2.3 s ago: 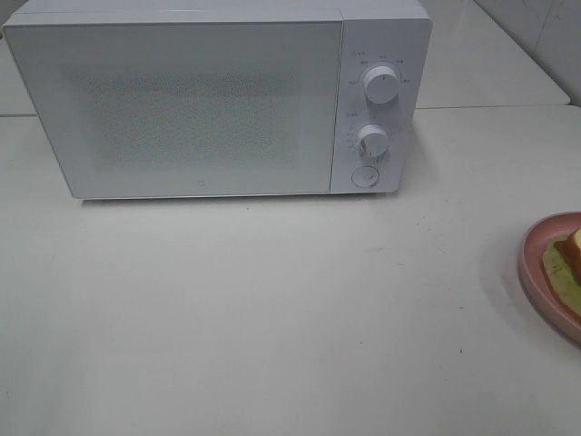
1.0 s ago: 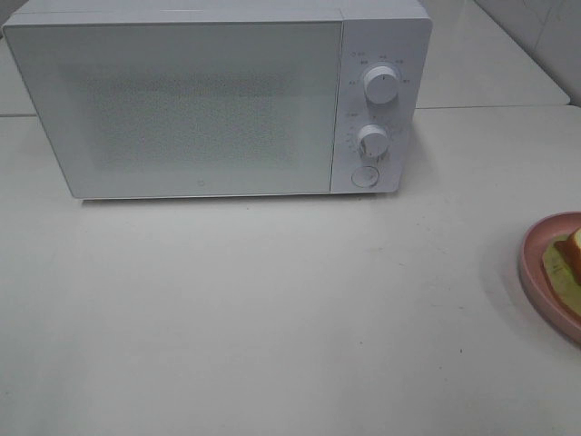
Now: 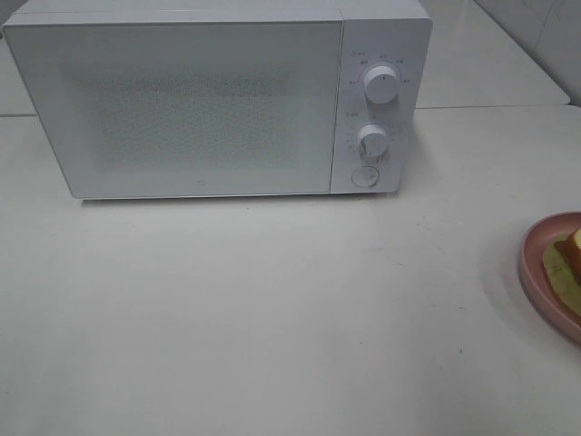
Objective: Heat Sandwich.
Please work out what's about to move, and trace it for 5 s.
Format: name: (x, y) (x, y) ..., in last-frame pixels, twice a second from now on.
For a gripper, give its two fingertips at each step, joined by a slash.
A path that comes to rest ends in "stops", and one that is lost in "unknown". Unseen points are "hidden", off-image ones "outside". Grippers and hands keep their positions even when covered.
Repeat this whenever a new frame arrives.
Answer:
black robot gripper: outside (568, 123)/(576, 123) (536, 140)/(543, 140) (484, 168)/(491, 168) (438, 207)/(446, 207) (423, 210)/(430, 210) (423, 208)/(428, 211) (421, 208)/(425, 213) (417, 212)/(419, 218) (412, 216)/(413, 222) (406, 215)/(406, 222)

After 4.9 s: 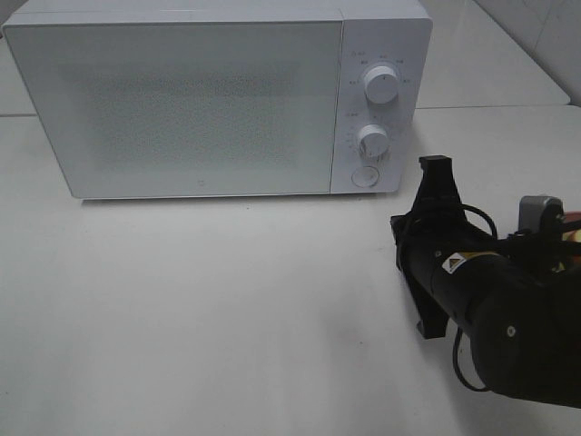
white microwave door: (182, 110) (182, 110) (182, 110) (182, 110) (182, 110) (182, 110) (182, 110) (157, 145) (125, 189) (110, 197) (100, 202)
black robot gripper: (409, 219)/(409, 225) (394, 201)/(394, 208) (382, 187)/(382, 193) (371, 179)/(371, 185) (364, 177)/(364, 182) (367, 175)/(367, 180) (365, 172)/(365, 178) (364, 172)/(364, 177) (362, 172)/(362, 177) (367, 173)/(367, 179) (372, 175)/(372, 181)

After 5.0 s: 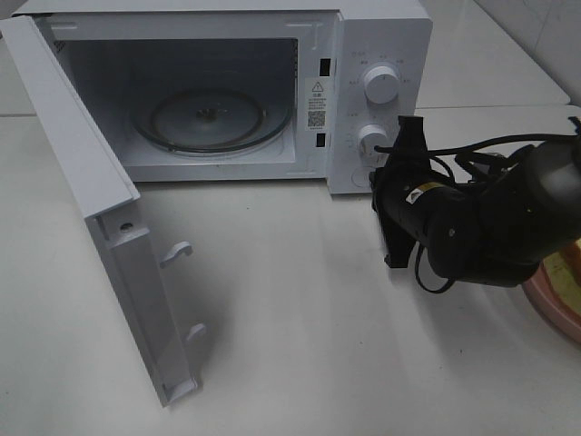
black robot gripper: (372, 175)/(372, 181) (369, 183)/(370, 189) (357, 211)/(361, 213) (358, 254)/(365, 252) (369, 267)/(377, 263) (425, 269)/(460, 248) (464, 278)/(514, 252) (496, 287)/(556, 261) (484, 303)/(564, 282) (498, 307)/(555, 288) (513, 311)/(547, 293)

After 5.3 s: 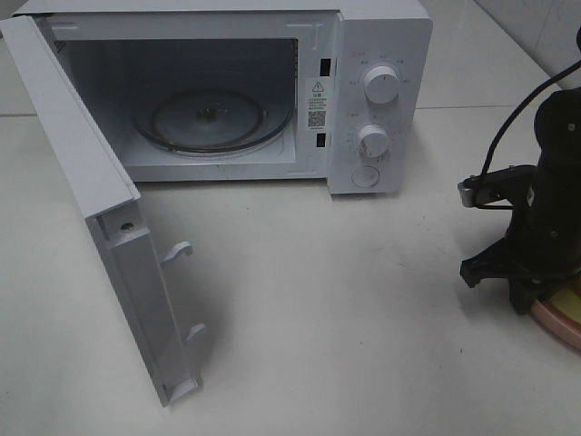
pink plate with sandwich: (579, 282) (579, 272) (577, 263) (572, 251) (563, 235) (520, 224) (469, 215) (413, 205) (353, 198) (325, 197) (311, 194)
black robot gripper: (521, 313)/(542, 297) (530, 303)/(541, 292) (529, 298)/(540, 286) (519, 291)/(530, 279) (508, 277)/(518, 267) (479, 273)/(488, 263) (446, 272)/(453, 261) (411, 269)/(417, 257) (381, 260)/(386, 248) (370, 251)/(376, 240) (375, 239)/(379, 228)

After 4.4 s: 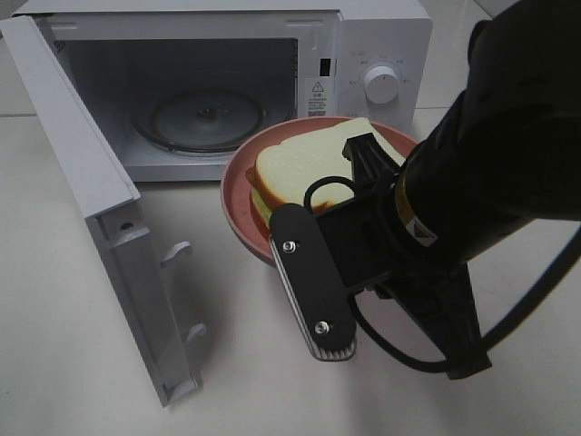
pink plate with sandwich: (329, 197) (309, 197) (321, 183) (297, 178) (278, 176) (255, 171) (232, 165) (220, 158) (210, 149) (201, 139) (203, 129)
black robot gripper: (370, 253)/(376, 242) (370, 243)/(375, 233) (392, 221)/(396, 210) (367, 217)/(371, 206) (346, 215)/(350, 205) (316, 210)/(320, 199) (286, 204)/(289, 193) (269, 192)/(272, 182) (255, 180)/(257, 171) (240, 170)/(243, 161) (232, 161)/(235, 152)

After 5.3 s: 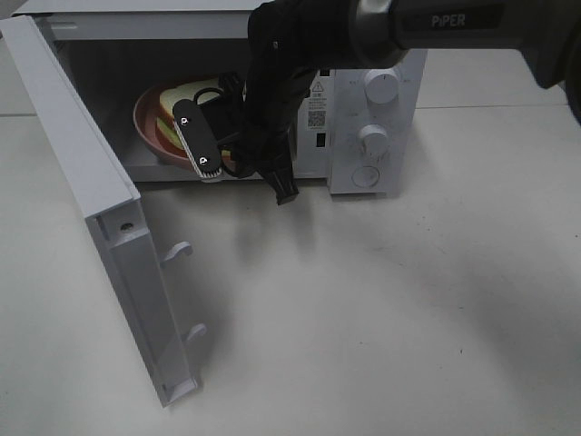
pink plate with sandwich: (208, 124) (211, 110) (218, 105) (221, 106) stops
black robot gripper: (231, 155)/(233, 146) (227, 145)/(228, 136) (227, 143)/(228, 134) (227, 146)/(228, 132) (226, 152)/(227, 130) (224, 161)/(227, 117) (232, 169)/(237, 106) (262, 193)/(268, 125) (291, 216)/(300, 144) (321, 236)/(336, 159) (341, 237)/(368, 161)

